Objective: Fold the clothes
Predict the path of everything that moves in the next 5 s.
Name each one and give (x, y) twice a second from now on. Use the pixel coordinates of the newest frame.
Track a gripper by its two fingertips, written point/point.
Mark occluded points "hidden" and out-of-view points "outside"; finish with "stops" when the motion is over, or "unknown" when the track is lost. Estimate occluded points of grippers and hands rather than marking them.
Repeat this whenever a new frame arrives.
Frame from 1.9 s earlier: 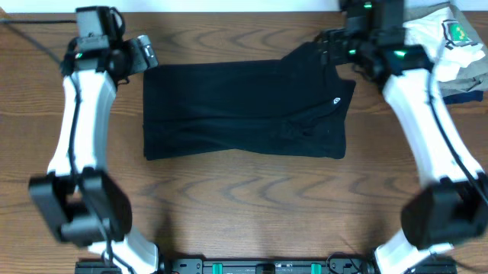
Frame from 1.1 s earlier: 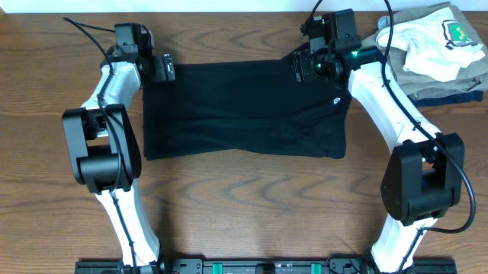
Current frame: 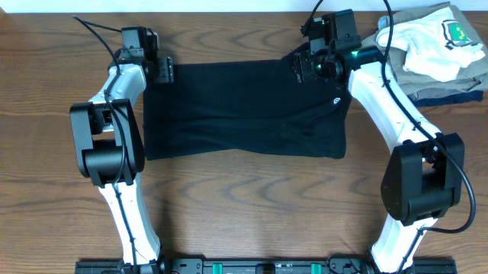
black shirt: (249, 107) (249, 107) (249, 107) (249, 107) (249, 107) (249, 107) (248, 106) (247, 105) (247, 107) (250, 116) (255, 123)
robot's left gripper: (145, 71)/(168, 70) (157, 72)/(158, 72) (156, 73)/(156, 73) (156, 74)/(156, 74) (156, 74)/(156, 74) (156, 74)/(156, 74) (154, 71)/(155, 70) (153, 71)/(154, 71) (145, 66)/(145, 66) (146, 94)/(147, 94) (145, 124)/(153, 122)
robot's right gripper: (293, 66)/(310, 62) (294, 62)/(309, 58) (290, 69)/(307, 70) (291, 70)/(306, 74) (294, 68)/(299, 69) (294, 69)/(294, 69) (296, 71)/(296, 71) (299, 71)/(299, 71) (324, 60)/(324, 60) (340, 95)/(340, 95) (340, 115)/(350, 117)

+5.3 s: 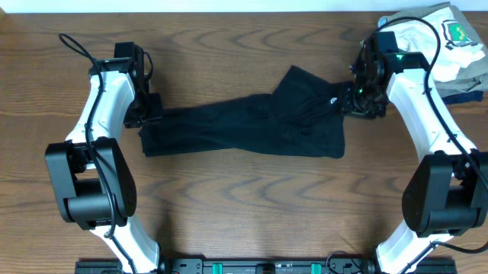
black shirt: (258, 123) (258, 123) (258, 123) (258, 122) (258, 122) (258, 123) (258, 124) (258, 125) (258, 125) (248, 124) (240, 124)
robot's left gripper: (141, 125)/(155, 122) (137, 121)/(158, 117) (137, 121)/(158, 117) (137, 121)/(158, 117) (137, 121)/(158, 118) (137, 121)/(158, 118) (137, 124)/(158, 120) (139, 140)/(161, 130) (149, 140)/(165, 134) (147, 140)/(148, 140) (133, 127)/(133, 127)
robot's right gripper: (339, 110)/(350, 112) (315, 85)/(327, 87) (310, 92)/(322, 93) (314, 101)/(318, 101) (325, 97)/(325, 97) (356, 109)/(356, 109) (348, 107)/(374, 112) (339, 92)/(368, 95) stops

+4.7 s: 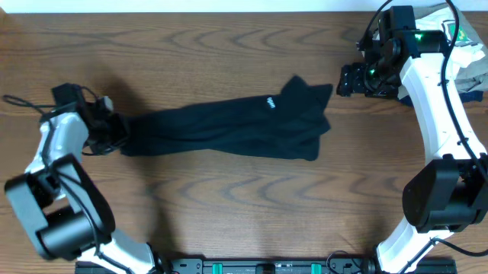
black shirt: (236, 124) (242, 123) (258, 124) (262, 124) (264, 124) (264, 124) (264, 124) (286, 122) (281, 121) (261, 131) (255, 135)
robot's left gripper: (129, 137)/(130, 136) (158, 121)/(159, 120) (215, 111)/(216, 111) (242, 119)/(243, 119) (230, 119)/(261, 124) (180, 120)/(213, 116) (174, 123)/(207, 119) (170, 123)/(204, 118) (151, 122)/(186, 116) (129, 117)/(165, 108) (122, 117)/(157, 106)
robot's right gripper: (339, 91)/(368, 93) (339, 89)/(367, 91) (339, 89)/(368, 91) (338, 90)/(368, 92) (335, 87)/(364, 91) (308, 100)/(331, 107) (310, 103)/(311, 103) (333, 101)/(333, 101) (277, 94)/(277, 94) (226, 124)/(235, 122) (237, 118)/(254, 114)

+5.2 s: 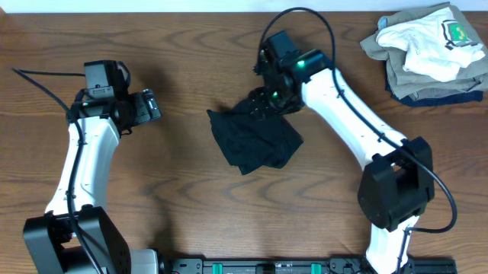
black shirt: (255, 135) (255, 135) (255, 135) (253, 137) (252, 138) (252, 138) (253, 139) (253, 140) (253, 140) (263, 102) (290, 78)
robot's right gripper: (253, 114)/(277, 109) (268, 119)/(288, 115) (272, 123)/(272, 123) (252, 144)/(252, 144) (233, 168)/(247, 159) (250, 142)/(263, 135) (251, 172)/(261, 165) (245, 135)/(261, 127) (256, 150)/(273, 141) (266, 109)/(291, 96) (283, 75)/(311, 63)

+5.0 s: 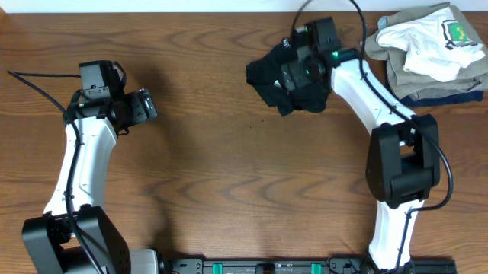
black shirt: (290, 78) (291, 76) (291, 75) (292, 77) (312, 64) (367, 29) (442, 15) (471, 15) (452, 23) (436, 30) (435, 30)
robot's right gripper: (283, 75)/(311, 63) (257, 94)/(279, 78) (257, 96)/(276, 83) (269, 87)/(270, 87) (284, 70)/(285, 70) (371, 11)/(372, 11) outside outside (441, 19)/(454, 15) (347, 35)/(380, 26) (282, 23)/(316, 16)

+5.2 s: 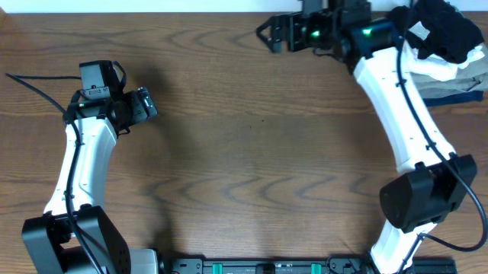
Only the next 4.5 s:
robot's left gripper: (114, 119)/(148, 105) (114, 119)/(148, 105) (114, 119)/(148, 105) (114, 119)/(148, 105) (114, 119)/(148, 105) (114, 119)/(148, 105) (114, 119)/(148, 105) (114, 119)/(148, 105) (113, 121)/(147, 107) (101, 127)/(139, 113)
robot's right gripper: (257, 33)/(289, 26) (264, 48)/(298, 39) (302, 43)/(342, 20) (340, 100)/(382, 82) (341, 144)/(383, 131) (341, 156)/(382, 146) (347, 156)/(390, 148) stops

